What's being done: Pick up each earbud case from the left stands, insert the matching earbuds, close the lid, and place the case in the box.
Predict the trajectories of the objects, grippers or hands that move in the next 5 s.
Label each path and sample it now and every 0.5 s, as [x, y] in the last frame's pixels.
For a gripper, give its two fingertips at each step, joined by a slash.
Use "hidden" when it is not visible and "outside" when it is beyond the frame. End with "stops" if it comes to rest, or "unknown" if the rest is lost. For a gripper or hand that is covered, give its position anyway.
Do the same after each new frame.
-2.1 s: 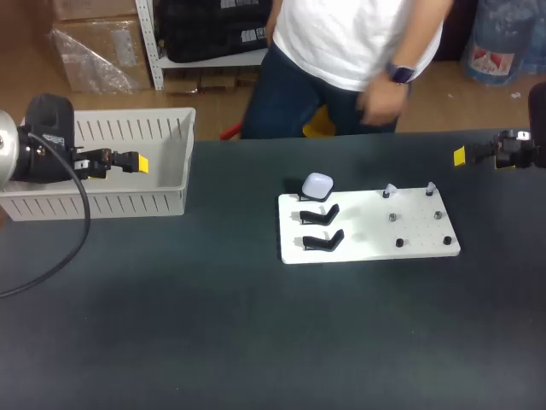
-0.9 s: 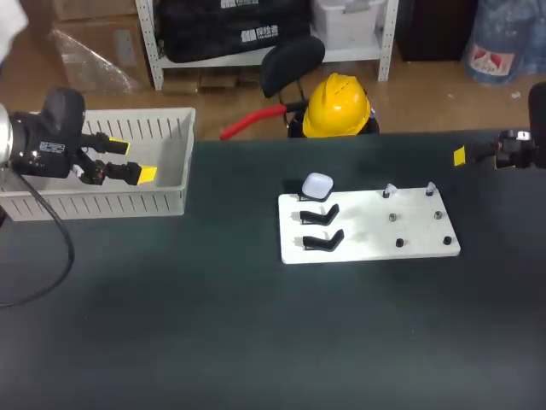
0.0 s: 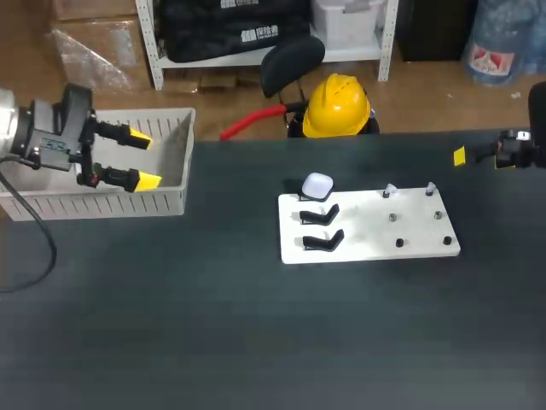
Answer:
robot's left gripper: [157, 144]/[163, 180] [218, 148]/[221, 181] [267, 165]/[273, 197] [273, 168]/[280, 200] [280, 172]/[285, 206] [296, 168]/[300, 201] [306, 166]/[308, 197] [316, 168]/[317, 199] [321, 174]/[321, 200] [322, 178]/[323, 199] [320, 179]/[321, 199]

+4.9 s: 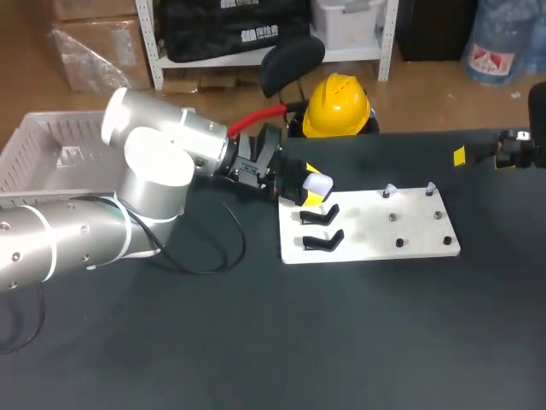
white earbud case: [317, 185] [317, 184] [317, 181] [318, 172] [329, 162] [350, 154] [359, 149] [355, 147] [348, 144] [341, 140] [333, 139]
robot's left gripper: [320, 179]/[321, 199] [321, 184]/[321, 196] [321, 186]/[321, 194] [319, 173]/[320, 181] [338, 162]/[339, 171] [357, 155]/[358, 165] [362, 153]/[363, 162] [365, 155]/[365, 165] [365, 153]/[365, 162] [352, 147]/[352, 156] [336, 143]/[336, 153]
robot's right gripper: [459, 161]/[497, 164] [459, 161]/[497, 164] [459, 161]/[497, 164] [459, 161]/[497, 164] [425, 163]/[463, 163] [393, 165]/[430, 163] [377, 163]/[412, 161] [370, 159]/[405, 157] [373, 148]/[408, 145] [410, 145]/[448, 133] [432, 156]/[472, 139]

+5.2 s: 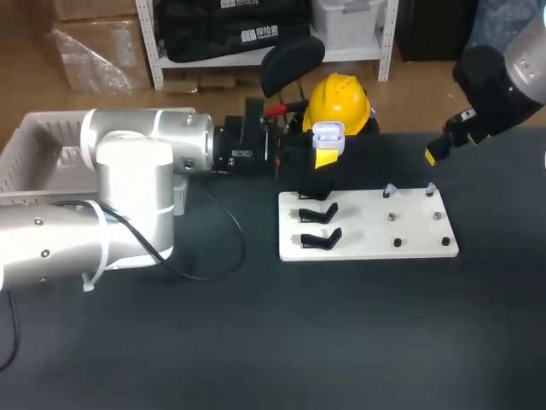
white earbud: [431, 188] [431, 188] [431, 188] [431, 188] [431, 188] [431, 188] [431, 188] [431, 188] [431, 188] [432, 184] [436, 164]
robot's right gripper: [434, 161]/[474, 141] [435, 169]/[476, 144] [439, 198]/[477, 169] [422, 204]/[459, 177] [426, 197]/[450, 181] [426, 196]/[445, 184] [428, 196]/[446, 186] [428, 195]/[444, 185] [428, 195]/[439, 188] [430, 188]/[437, 184] [434, 165]/[442, 161]

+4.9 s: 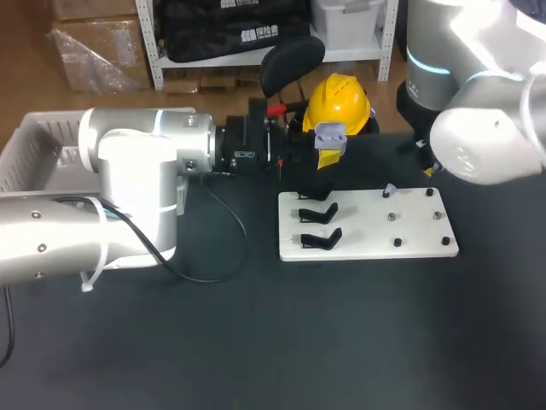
white earbud: [435, 167] [439, 150] [444, 143] [418, 130] [375, 120] [360, 124] [345, 127] [339, 130] stops
robot's right gripper: [432, 169]/[440, 165] [435, 149]/[444, 146] [439, 149]/[449, 145] [412, 133]/[423, 133] [369, 122]/[379, 125] [350, 121]/[360, 123] [340, 128]/[349, 130] [339, 133]/[349, 135] stops

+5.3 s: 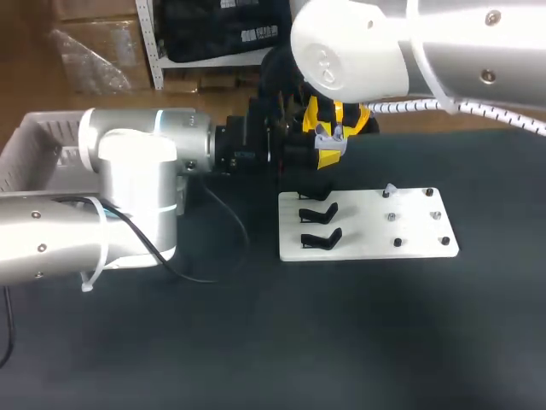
robot's right gripper: [338, 135]/[348, 137] [338, 139]/[348, 141] [326, 134]/[348, 139] [338, 133]/[371, 134] [387, 171]/[426, 173] [391, 190]/[432, 197] [379, 195]/[426, 202] [379, 193]/[424, 199] [374, 188]/[410, 196] [383, 190]/[405, 196] [385, 192]/[403, 197]

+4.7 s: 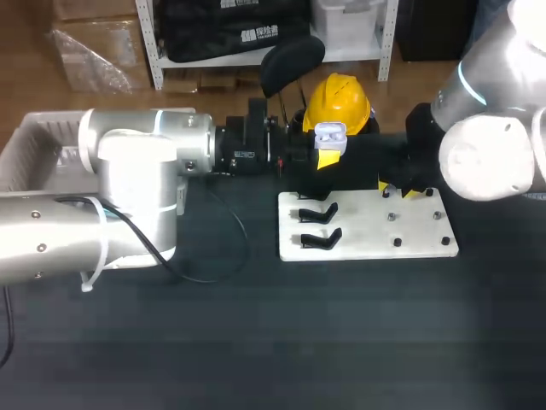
white earbud: [390, 189] [390, 189] [390, 189] [391, 189] hidden hidden hidden hidden hidden [326, 136] [326, 136]
robot's right gripper: [384, 191]/[403, 196] [387, 192]/[401, 196] [387, 193]/[399, 196] [389, 190]/[396, 192] [396, 174]/[404, 175] [400, 164]/[409, 164] [378, 149]/[387, 148] [335, 140]/[345, 139] [326, 141]/[335, 139] [323, 135]/[332, 133] [323, 135]/[331, 134]

